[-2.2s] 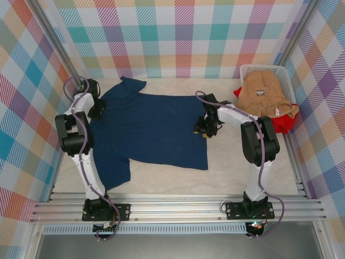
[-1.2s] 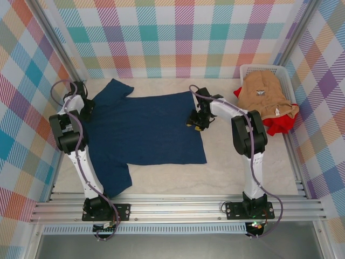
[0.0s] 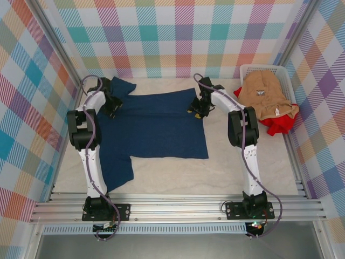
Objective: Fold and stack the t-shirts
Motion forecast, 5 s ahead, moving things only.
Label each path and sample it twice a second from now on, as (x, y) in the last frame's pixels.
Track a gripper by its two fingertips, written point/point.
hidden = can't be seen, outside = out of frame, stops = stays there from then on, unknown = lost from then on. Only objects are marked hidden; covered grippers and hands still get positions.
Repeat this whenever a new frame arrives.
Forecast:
navy blue t-shirt: (139, 128) (139, 128) (142, 128) (146, 127) (150, 127) stops
robot's left gripper: (114, 115)/(120, 107) (109, 154)/(117, 145) (107, 175)/(114, 167) (119, 176)/(126, 168) (125, 173)/(132, 165) (108, 190)/(116, 181) (112, 188)/(117, 182) (115, 184)/(116, 183) (117, 177)/(117, 177) (115, 178)/(115, 178) (111, 174)/(111, 174)
robot's right gripper: (190, 112)/(196, 116) (199, 121)/(205, 126) (195, 139)/(199, 143) (204, 133)/(208, 137) (209, 134)/(214, 138) (210, 127)/(217, 131) (209, 131)/(215, 135) (209, 131)/(215, 135) (219, 144)/(226, 149) (222, 146)/(227, 150) (223, 147)/(223, 147)

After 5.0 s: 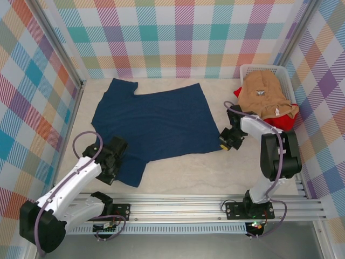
navy blue t-shirt: (149, 127) (149, 121) (149, 116) (149, 115) (149, 114) (149, 113) (149, 113) (149, 113) (149, 113) (165, 123) (174, 128)
robot's left gripper: (111, 175)/(111, 175) (110, 143)/(110, 142) (107, 122)/(107, 122) (103, 118)/(103, 118) (98, 121)/(98, 121) (98, 123)/(98, 122) (99, 119)/(100, 119) (103, 132)/(105, 129) (108, 138)/(110, 136) (122, 140)/(123, 139) (116, 140)/(123, 135)
robot's right gripper: (223, 148)/(223, 148) (219, 122)/(219, 122) (214, 113)/(214, 113) (212, 112)/(212, 112) (212, 109)/(212, 109) (211, 109)/(211, 109) (207, 106)/(208, 107) (208, 107)/(212, 110) (204, 116)/(206, 118) (222, 139)/(224, 140) (229, 144)/(232, 145)

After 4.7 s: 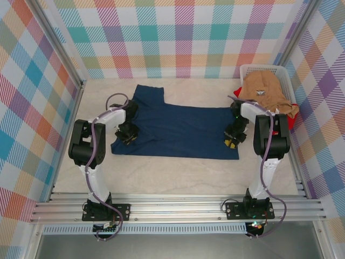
robot's left gripper: (127, 143)/(131, 140) (114, 149)/(121, 145) (116, 150)/(117, 150) (109, 146)/(114, 145) (132, 145)/(137, 140) (136, 144)/(138, 142) (136, 139)/(138, 137) (144, 123)/(144, 123) (157, 120)/(158, 120) (134, 135)/(142, 131) (117, 147)/(122, 143)
robot's right gripper: (228, 146)/(231, 147) (229, 143)/(232, 144) (229, 143)/(232, 144) (229, 142)/(233, 144) (229, 142)/(232, 144) (228, 142)/(232, 144) (228, 143)/(232, 145) (225, 141)/(233, 145) (223, 135)/(232, 140) (224, 138)/(232, 143) (223, 147)/(230, 150)

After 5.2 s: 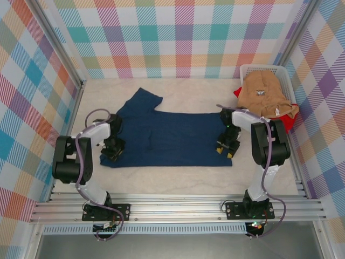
navy blue t-shirt: (164, 136) (163, 147) (162, 147) (162, 150) (163, 154) stops
robot's left gripper: (114, 159)/(118, 154) (109, 177)/(113, 172) (118, 153)/(123, 147) (124, 157)/(130, 153) (120, 159)/(128, 154) (131, 112)/(138, 106) (133, 103)/(139, 97) (134, 100)/(141, 95) (136, 100)/(143, 95) (138, 103)/(141, 101) (140, 101)/(140, 101)
robot's right gripper: (222, 153)/(229, 157) (224, 168)/(232, 172) (217, 151)/(224, 155) (217, 164)/(223, 167) (218, 164)/(225, 168) (230, 131)/(235, 135) (228, 130)/(233, 134) (229, 130)/(230, 131) stops

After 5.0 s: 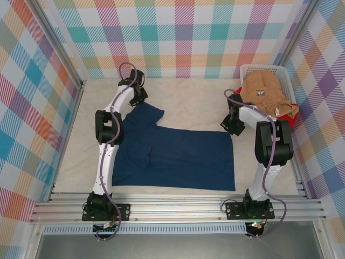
navy blue t-shirt: (163, 154) (163, 149) (163, 151) (165, 157) (165, 160) stops
robot's left gripper: (140, 100)/(140, 100) (138, 84)/(138, 84) (132, 101)/(132, 101) (111, 139)/(111, 139) (102, 149)/(102, 149) (104, 153)/(104, 153) (104, 155)/(104, 155) (104, 158)/(104, 158) (103, 150)/(103, 150) (104, 163)/(104, 163) (105, 165)/(105, 165)
robot's right gripper: (229, 132)/(229, 132) (230, 124)/(230, 124) (229, 127)/(229, 127) (231, 154)/(231, 154) (235, 157)/(235, 157) (236, 155)/(236, 155) (236, 155)/(236, 155) (236, 156)/(236, 156) (236, 137)/(236, 137) (236, 159)/(237, 159) (236, 159)/(236, 159)

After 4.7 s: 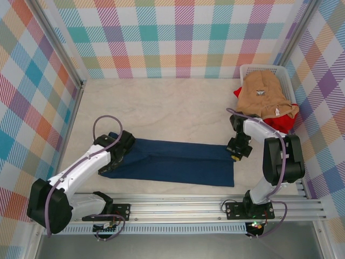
robot's left gripper: (104, 164)/(104, 164) (105, 166)/(105, 166) (107, 165)/(107, 165) (105, 164)/(105, 164) (110, 137)/(120, 133) (119, 156)/(126, 152) (123, 157)/(130, 153) (127, 156)/(128, 155) (134, 160)/(134, 160) (141, 176)/(143, 176) (127, 158)/(136, 153)
robot's right gripper: (236, 159)/(236, 159) (236, 159)/(236, 159) (235, 161)/(235, 161) (236, 161)/(236, 161) (234, 144)/(240, 147) (209, 142)/(213, 144) (208, 143)/(212, 144) stops

